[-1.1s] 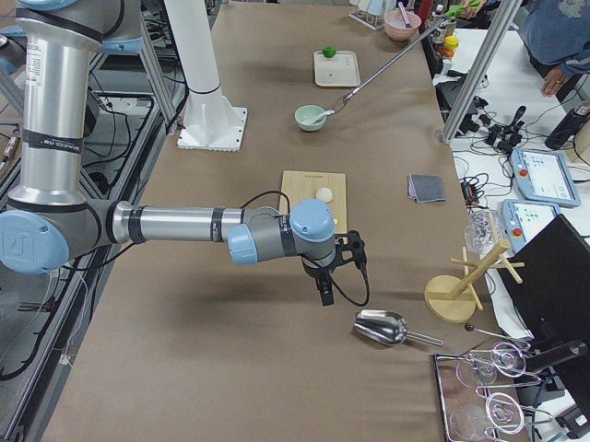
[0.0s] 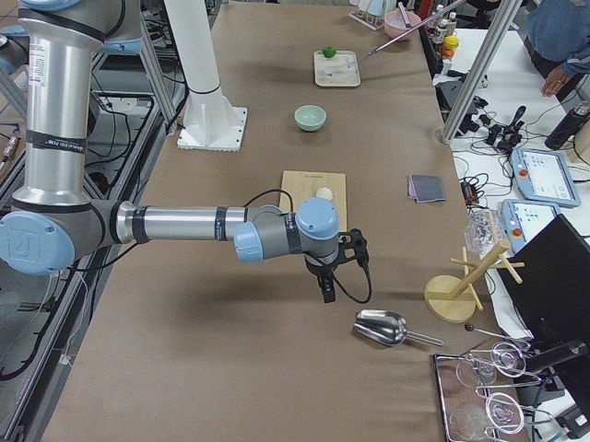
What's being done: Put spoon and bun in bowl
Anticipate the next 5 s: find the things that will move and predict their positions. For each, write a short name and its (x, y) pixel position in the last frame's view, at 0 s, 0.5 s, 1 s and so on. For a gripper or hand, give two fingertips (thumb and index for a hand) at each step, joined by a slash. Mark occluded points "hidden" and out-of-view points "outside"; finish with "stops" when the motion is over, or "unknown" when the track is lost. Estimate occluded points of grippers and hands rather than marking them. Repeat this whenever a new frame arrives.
left gripper: (330, 302)/(329, 298) (330, 300)/(329, 297) (331, 299)/(330, 295) (331, 297)/(330, 294) (330, 285)/(329, 281) (328, 272)/(328, 268) (329, 252)/(328, 248) (329, 231)/(328, 226) (329, 223)/(328, 218) stops
right gripper: outside outside outside outside outside (333, 23)/(333, 20) (336, 40)/(336, 37) (340, 61)/(340, 58) (341, 70)/(341, 67) (340, 72)/(340, 69) (339, 74)/(339, 72)
hand on the left: outside outside outside (529, 52)/(527, 62) (526, 39)/(522, 45) (522, 25)/(516, 29) (523, 27)/(516, 31) (524, 34)/(517, 37) (526, 37)/(518, 41) (527, 39)/(519, 42) (529, 41)/(520, 44)
hand on the right: (545, 81)/(542, 92) outside outside outside outside (579, 64)/(581, 70) (575, 63)/(575, 69) (571, 61)/(569, 68) (567, 64)/(564, 72) (565, 70)/(561, 77) (563, 76)/(558, 82)

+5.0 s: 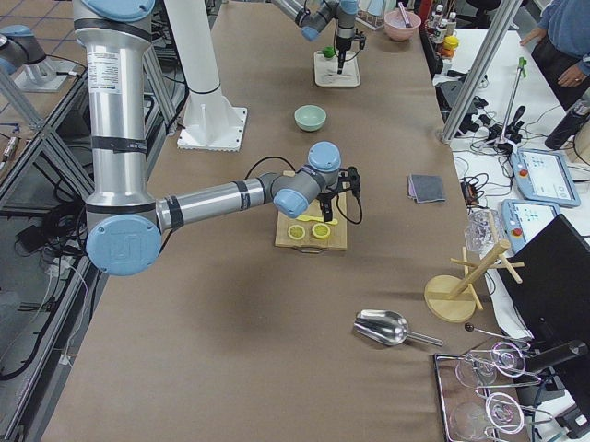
white spoon: (338, 75) (333, 87) (327, 99) (320, 115) (318, 117) hidden hidden hidden (318, 117) hidden hidden
round white bun: hidden hidden (324, 195) (324, 195) (324, 190) (323, 162) (320, 138) (312, 127) (305, 118) hidden hidden
left gripper: (328, 222)/(327, 217) (326, 214)/(326, 208) (324, 207)/(324, 199) (321, 205)/(321, 195) (321, 196)/(321, 189) (319, 166)/(319, 159) (315, 140)/(316, 134) (308, 126)/(309, 121) (303, 117)/(304, 112) (324, 153)/(323, 148) (331, 203)/(330, 199)
right gripper: (339, 75)/(339, 72) (334, 88)/(334, 84) (328, 100)/(328, 97) (321, 110)/(321, 106) (324, 102)/(324, 98) (334, 74)/(334, 70) (340, 52)/(340, 48) (340, 46)/(340, 43) (341, 40)/(341, 36) (346, 18)/(346, 16) outside
hand on the left: (529, 41)/(520, 44) (525, 41)/(516, 45) (521, 40)/(512, 46) (517, 38)/(510, 43) (513, 36)/(506, 40) (518, 41)/(508, 44) (522, 44)/(510, 47) (521, 43)/(511, 47) (520, 42)/(511, 47) (516, 32)/(508, 39) (517, 35)/(508, 41)
hand on the right: (562, 76)/(558, 83) (552, 72)/(547, 80) (543, 68)/(536, 78) (537, 61)/(533, 72) (538, 62)/(533, 73) (543, 68)/(536, 77) (546, 71)/(538, 80) (545, 69)/(537, 78) (542, 65)/(536, 76) (534, 55)/(527, 65) (538, 58)/(532, 68)

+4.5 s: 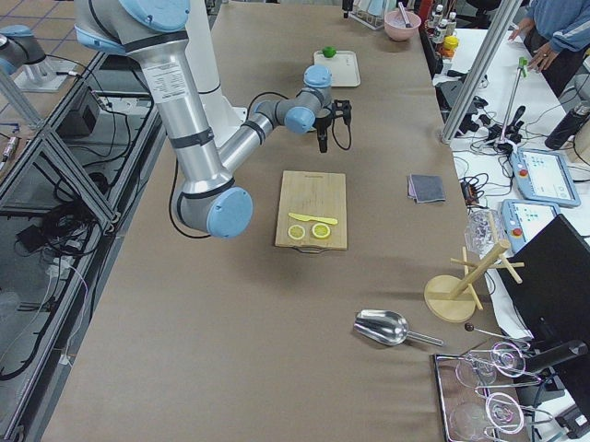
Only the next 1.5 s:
left gripper: (324, 153)/(323, 148) (331, 203)/(330, 199) (338, 253)/(337, 249) (343, 290)/(342, 285)
hand on the right: (534, 55)/(527, 65) (538, 58)/(532, 68) (543, 61)/(537, 71) (546, 63)/(540, 73)

